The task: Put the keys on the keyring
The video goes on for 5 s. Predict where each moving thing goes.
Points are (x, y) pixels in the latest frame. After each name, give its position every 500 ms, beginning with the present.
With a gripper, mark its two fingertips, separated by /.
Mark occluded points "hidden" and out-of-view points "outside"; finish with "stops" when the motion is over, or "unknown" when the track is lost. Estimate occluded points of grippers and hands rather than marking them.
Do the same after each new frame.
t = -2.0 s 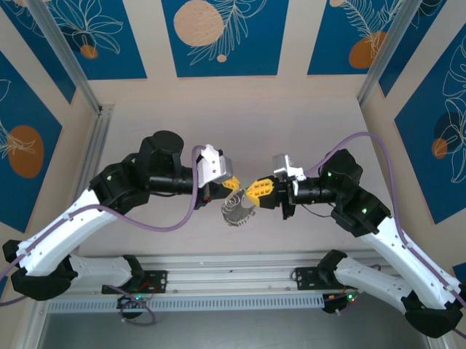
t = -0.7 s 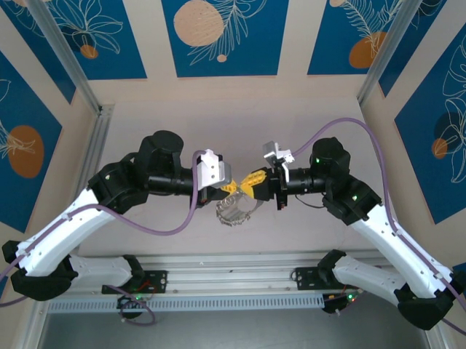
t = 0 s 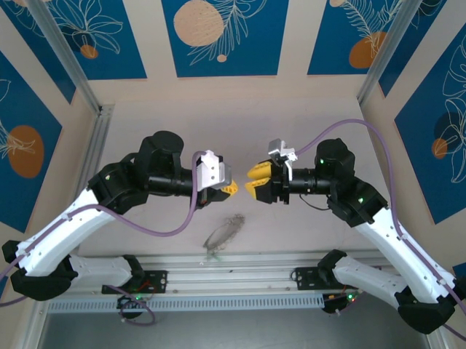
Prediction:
metal plate with keyrings: (224, 233) (209, 236) (205, 237) stops
robot's left gripper: (237, 191)/(237, 191) (214, 156)/(219, 162) (185, 189)/(203, 194) (186, 211)/(201, 214) (178, 196)/(193, 197) (164, 190)/(179, 187) (161, 187)/(175, 184) stops
robot's right gripper: (245, 186)/(248, 175) (249, 181)/(259, 169) (251, 193)/(264, 187) (238, 244)/(244, 237) (218, 253)/(224, 245) (215, 258)/(221, 250) (217, 260)/(222, 253) (216, 264)/(222, 255) (216, 265)/(222, 257) (218, 264)/(222, 258) (221, 260)/(222, 258)

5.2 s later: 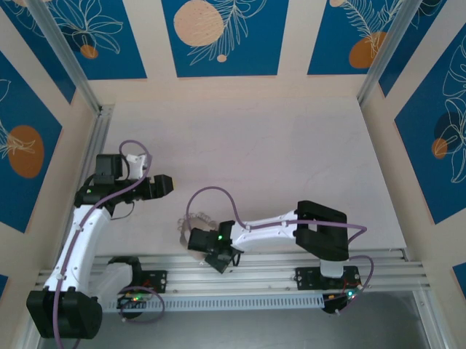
metal plate with keyrings: (202, 237) (202, 228) (213, 221) (218, 206) (214, 219) (216, 220) (218, 222) (220, 224) (227, 225) stops
key with green tag: hidden (221, 246) (224, 229) (228, 208) (228, 210) (228, 212) (227, 213) (228, 215) (231, 216) (230, 211) (230, 210)
robot's left gripper: (159, 186)/(173, 184) (160, 186)/(173, 184) (172, 180)/(181, 181) (198, 181)/(200, 189) (216, 178)/(214, 185) (221, 189)/(219, 196) (225, 195)/(223, 200) (225, 200)/(225, 202) (224, 204)/(224, 204) stops
robot's right gripper: (222, 258)/(222, 258) (226, 241)/(226, 241) (228, 222)/(228, 222) (227, 199)/(227, 199) (227, 202)/(227, 202) (226, 201)/(226, 201) (225, 206)/(225, 206) (225, 207)/(225, 207) (225, 208)/(225, 208) (227, 204)/(226, 197) (233, 204)/(234, 194)

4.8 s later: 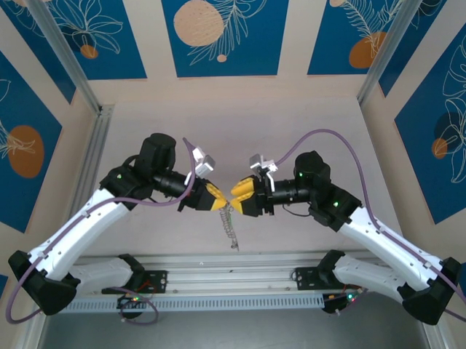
metal plate with keyrings: (229, 225) (227, 225) (228, 223) (230, 219) (233, 216) (235, 211) (234, 218) (227, 219) (225, 218) (224, 217) (227, 220)
key with green tag: (230, 209) (230, 210) (231, 209) (233, 205) (236, 202) (237, 201) (234, 206) stops
robot's left gripper: (225, 204)/(225, 204) (226, 203)/(226, 203) (226, 203)/(226, 203) (226, 202)/(226, 202) (226, 201)/(226, 201) (226, 201)/(226, 201) (225, 175)/(229, 181) (216, 188)/(221, 192) (219, 197)/(222, 202) stops
robot's right gripper: (231, 203)/(231, 193) (231, 209)/(232, 200) (229, 208)/(229, 208) (233, 204)/(233, 204) (235, 199)/(235, 199) (236, 198)/(236, 198) (233, 203)/(233, 202) (231, 201)/(232, 201) (231, 201)/(232, 200) (233, 201)/(233, 201) (232, 204)/(232, 204)

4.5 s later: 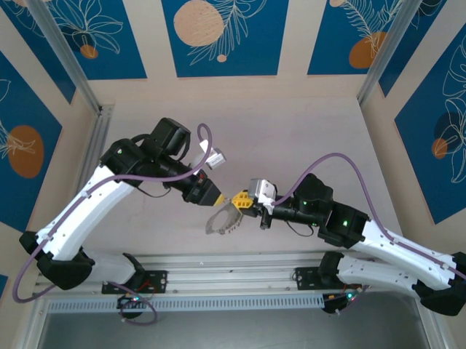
metal plate with keyrings: (224, 217) (227, 220) (230, 223) (232, 225) (229, 224) (226, 223) (228, 221) (232, 221) (233, 220) (233, 218) (233, 216)
robot's left gripper: (220, 197)/(223, 201) (221, 198)/(223, 202) (223, 202)/(224, 208) (225, 201)/(226, 207) (228, 206)/(228, 208) (228, 207)/(228, 207) (230, 204)/(230, 204) (230, 200)/(230, 200) (231, 198)/(231, 198) (232, 196)/(232, 196) (233, 194)/(233, 194)

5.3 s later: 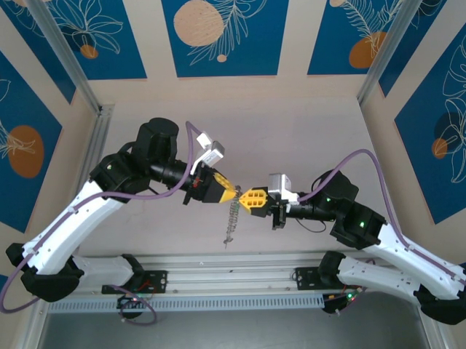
metal plate with keyrings: (233, 215) (233, 215) (231, 213) (232, 217) (224, 214) (222, 206) (222, 197) (231, 194) (240, 193) stops
key with green tag: (237, 205) (238, 205) (237, 202) (240, 203) (234, 198) (235, 195) (239, 194) (254, 193) (268, 192) stops
robot's left gripper: (234, 193)/(234, 193) (234, 193)/(234, 193) (230, 191)/(230, 191) (225, 189)/(226, 194) (218, 189)/(221, 200) (190, 170)/(203, 186) (175, 171)/(195, 180) (173, 165)/(195, 174) (165, 162)/(189, 169) (136, 164)/(165, 168) (129, 169)/(156, 169)
robot's right gripper: (239, 202)/(239, 201) (241, 201)/(241, 200) (240, 196)/(240, 196) (236, 195)/(236, 195) (230, 191)/(230, 190) (221, 174)/(221, 174) (229, 178)/(229, 178) (259, 184)/(259, 184) (264, 183)/(276, 186) (293, 162)/(317, 166) (299, 166)/(324, 167)

